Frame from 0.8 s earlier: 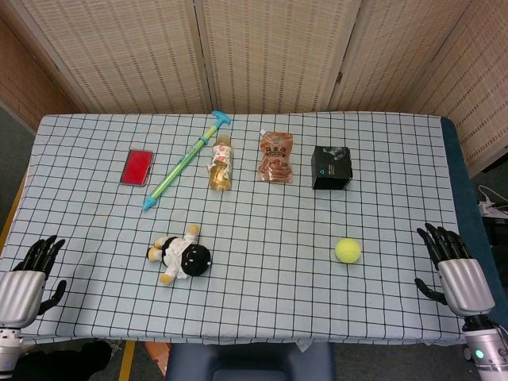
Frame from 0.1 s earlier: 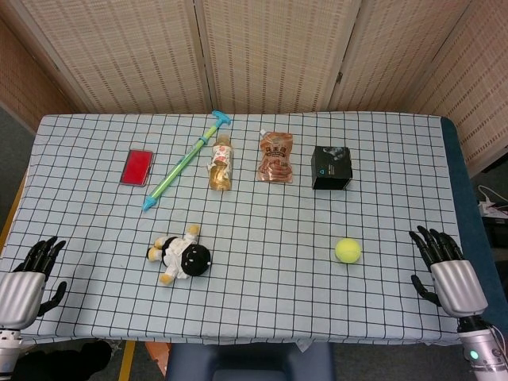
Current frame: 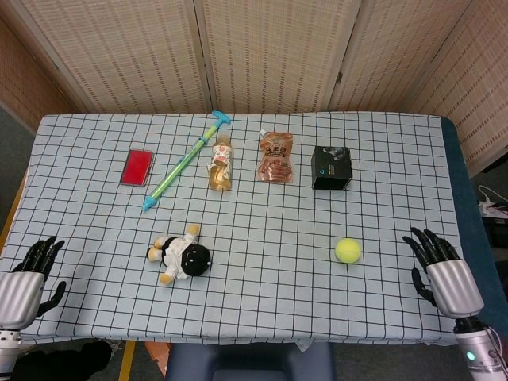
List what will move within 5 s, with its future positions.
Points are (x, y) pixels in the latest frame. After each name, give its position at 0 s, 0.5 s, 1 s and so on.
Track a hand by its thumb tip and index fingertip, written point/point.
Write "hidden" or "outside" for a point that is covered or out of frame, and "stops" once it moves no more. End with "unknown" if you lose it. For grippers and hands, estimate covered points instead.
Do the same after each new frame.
yellow tennis ball: (348, 250) (348, 250) (348, 250) (348, 245) (345, 234) (340, 226) (339, 225) (338, 217) (334, 206) (332, 204) (329, 198)
left robot hand: (63, 283)/(63, 241) (66, 285)/(67, 243) (69, 286)/(70, 245) (72, 288)/(75, 248) (74, 289)/(79, 250) (76, 290)/(81, 251) (79, 291)/(83, 252) (80, 291)/(86, 253) stops
right robot hand: (414, 270)/(404, 237) (381, 273)/(375, 255) (355, 273)/(352, 265) (349, 267)/(346, 258) (349, 253)/(345, 244) (347, 246)/(344, 237) (333, 246)/(332, 238) (332, 239)/(331, 231) (333, 225)/(331, 217) (333, 222)/(331, 214) (331, 222)/(326, 211)

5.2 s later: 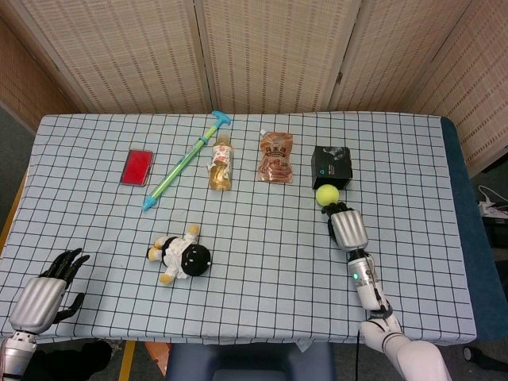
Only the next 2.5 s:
yellow tennis ball: (327, 195) (326, 188) (325, 187) (325, 183) hidden hidden
right robot hand: (329, 222)/(323, 210) (327, 228)/(321, 194) (325, 227)/(321, 190) (323, 223)/(322, 184) (327, 222)/(327, 192) (331, 225)/(330, 210)

